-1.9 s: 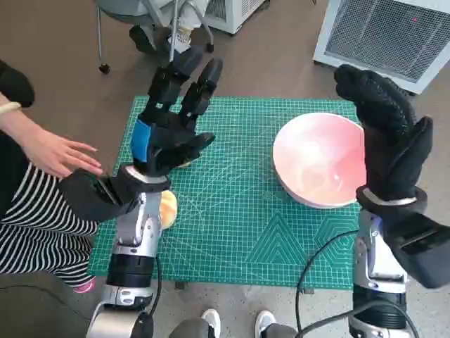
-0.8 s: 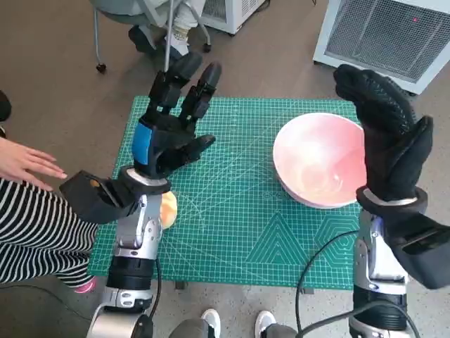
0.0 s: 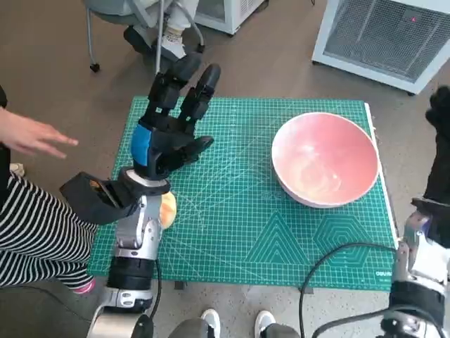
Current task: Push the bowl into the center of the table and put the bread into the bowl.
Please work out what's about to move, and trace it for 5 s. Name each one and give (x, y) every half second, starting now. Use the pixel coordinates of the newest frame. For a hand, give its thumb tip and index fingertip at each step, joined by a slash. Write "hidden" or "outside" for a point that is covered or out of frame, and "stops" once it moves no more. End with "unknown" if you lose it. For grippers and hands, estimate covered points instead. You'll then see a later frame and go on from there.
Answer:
pink bowl: (326, 160) (326, 160) (317, 160) (292, 163) (269, 166) (259, 169) (254, 171) stops
left robot hand: (210, 140)/(196, 56) (210, 140)/(195, 56) (207, 140)/(193, 56) (202, 141)/(187, 57) (196, 143)/(179, 61) (195, 144)/(176, 62) (196, 145)/(176, 62) (199, 143)/(182, 57) (205, 138)/(190, 46) (200, 139)/(196, 50) (174, 132)/(189, 59)
right robot hand: (449, 130)/(442, 92) (449, 139)/(420, 118) (415, 135)/(385, 126) (384, 130)/(352, 125) (362, 123)/(328, 117) (353, 116)/(320, 111) (368, 102)/(332, 92) (402, 96)/(347, 70) (409, 116)/(329, 74) (403, 120)/(321, 78) (400, 119)/(319, 78)
human hand: (56, 132)/(77, 143) (62, 127)/(89, 138) (74, 149)/(90, 160) outside outside outside outside outside outside outside outside

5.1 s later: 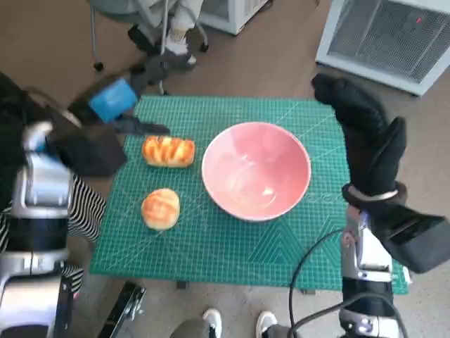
long bread roll: (166, 153) (166, 153) (166, 153) (166, 153) (166, 153) (166, 153) (167, 155) (168, 157) (175, 144) (190, 111) (206, 78)
left robot hand: (167, 130)/(187, 61) (160, 138)/(182, 78) (153, 147)/(177, 96) (152, 158)/(175, 114) (152, 167)/(176, 127) (155, 174)/(179, 136) (158, 174)/(179, 137) (160, 174)/(179, 139) (167, 161)/(186, 125) (181, 129)/(204, 89) (195, 96)/(221, 54)
right robot hand: (399, 119)/(319, 78) (401, 120)/(320, 79) (403, 120)/(321, 79) (405, 123)/(324, 81) (405, 124)/(324, 83) (402, 124)/(323, 83) (404, 127)/(324, 86) (405, 129)/(325, 88) stops

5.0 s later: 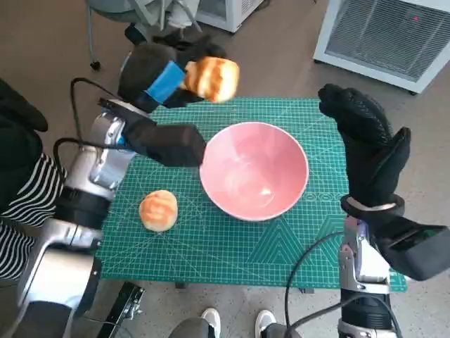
long bread roll: (206, 78) (251, 131) (261, 162) (252, 185) (252, 182) (254, 181) (262, 177) (256, 177) (259, 177) (255, 177) (256, 180)
left robot hand: (195, 96)/(221, 54) (238, 144)/(268, 108) (247, 173)/(280, 144) (229, 187)/(275, 156) (199, 182)/(253, 134) (152, 188)/(208, 130) (117, 209)/(174, 150) (119, 229)/(172, 177) (139, 245)/(187, 199) (144, 234)/(185, 196) (149, 224)/(182, 200)
right robot hand: (406, 130)/(325, 89) (405, 133)/(325, 92) (406, 137)/(326, 95) (409, 139)/(328, 96) (406, 141)/(327, 98) (405, 142)/(326, 98) (405, 142)/(326, 98) (408, 139)/(328, 96) (411, 139)/(328, 96) (411, 140)/(328, 99) (409, 141)/(327, 101)

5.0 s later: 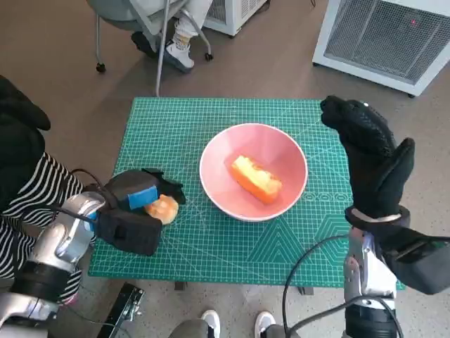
round bread bun: (160, 206) (158, 203) (165, 180) (187, 146) (229, 140) (234, 155) (229, 182) (243, 189) (242, 189) (240, 189) (238, 189)
left robot hand: (149, 224)/(182, 200) (149, 218)/(179, 198) (154, 194)/(186, 171) (176, 162)/(210, 132) (218, 157)/(256, 127) (224, 172)/(265, 143) (220, 182)/(271, 132) (224, 182)/(272, 115) (230, 150)/(252, 51) (220, 134)/(222, 33) (208, 136)/(204, 47)
right robot hand: (409, 141)/(327, 101) (409, 142)/(326, 102) (406, 141)/(325, 103) (404, 141)/(325, 103) (402, 143)/(324, 104) (406, 146)/(326, 105) (411, 146)/(330, 104) (409, 144)/(329, 104) (424, 127)/(336, 83) (425, 118)/(339, 72) (414, 116)/(336, 73)

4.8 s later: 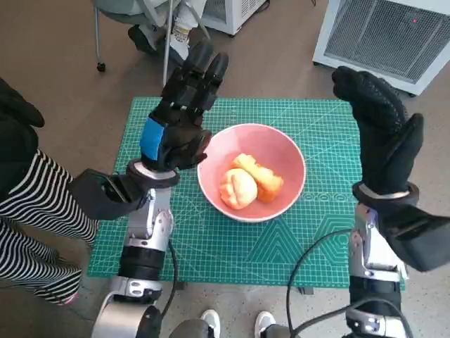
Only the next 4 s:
left robot hand: (209, 134)/(207, 42) (207, 139)/(201, 54) (205, 137)/(195, 52) (201, 138)/(191, 51) (198, 139)/(187, 51) (199, 138)/(181, 53) (205, 135)/(184, 56) (205, 137)/(184, 60) (205, 138)/(185, 62)
right robot hand: (418, 116)/(339, 72) (407, 115)/(333, 74) (401, 118)/(330, 79) (399, 119)/(329, 80) (397, 120)/(327, 82) (397, 121)/(326, 82) (396, 122)/(324, 84) (394, 123)/(322, 85) (392, 123)/(321, 85)

